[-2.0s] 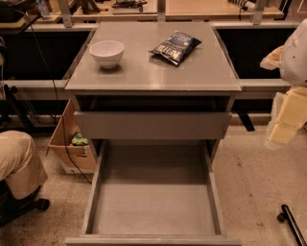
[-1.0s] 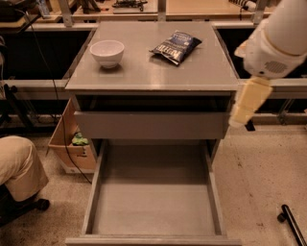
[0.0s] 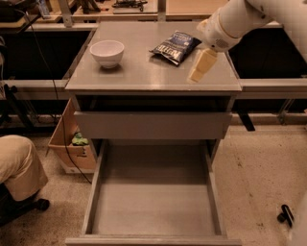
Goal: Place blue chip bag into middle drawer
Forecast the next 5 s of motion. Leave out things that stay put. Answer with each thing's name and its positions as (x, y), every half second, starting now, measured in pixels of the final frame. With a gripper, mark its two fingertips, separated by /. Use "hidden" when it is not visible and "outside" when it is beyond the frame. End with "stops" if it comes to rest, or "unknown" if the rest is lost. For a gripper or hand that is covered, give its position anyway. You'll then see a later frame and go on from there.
robot gripper with yellow fingers: (191, 81)/(198, 28) (191, 77)/(200, 24) (184, 83)/(198, 36) (171, 78)/(189, 39) (165, 70)/(185, 40) (162, 62)/(184, 39) (159, 59)/(183, 40) (161, 56)/(179, 44) (166, 53)/(174, 47) (169, 53)/(174, 49) (173, 57)/(178, 52)

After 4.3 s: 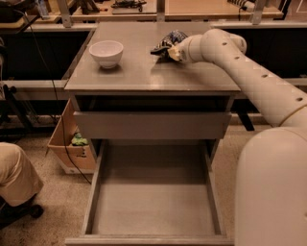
blue chip bag: (172, 46) (174, 51) (176, 56) (184, 62) (188, 65) (184, 77) (192, 100) (204, 126) (205, 132) (198, 144) (186, 167)
robot gripper with yellow fingers: (168, 51)/(172, 48) (172, 55)/(177, 51) (175, 59)/(182, 54) (185, 65)/(191, 59) (189, 69)/(196, 62) (186, 80)/(192, 74) (194, 103)/(200, 97) (206, 128)/(211, 121) (207, 133)/(212, 127) (200, 145)/(205, 139) (187, 168)/(191, 162)

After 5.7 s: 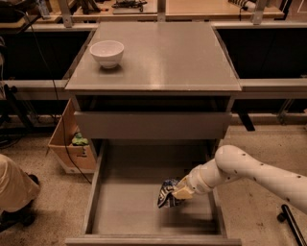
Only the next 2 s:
blue chip bag: (172, 193) (163, 197) (157, 199) (156, 201) (156, 205)
robot gripper with yellow fingers: (172, 194)/(176, 188) (164, 199)/(168, 193) (158, 202)/(162, 197) (157, 206)/(162, 192) (158, 219)/(166, 180)

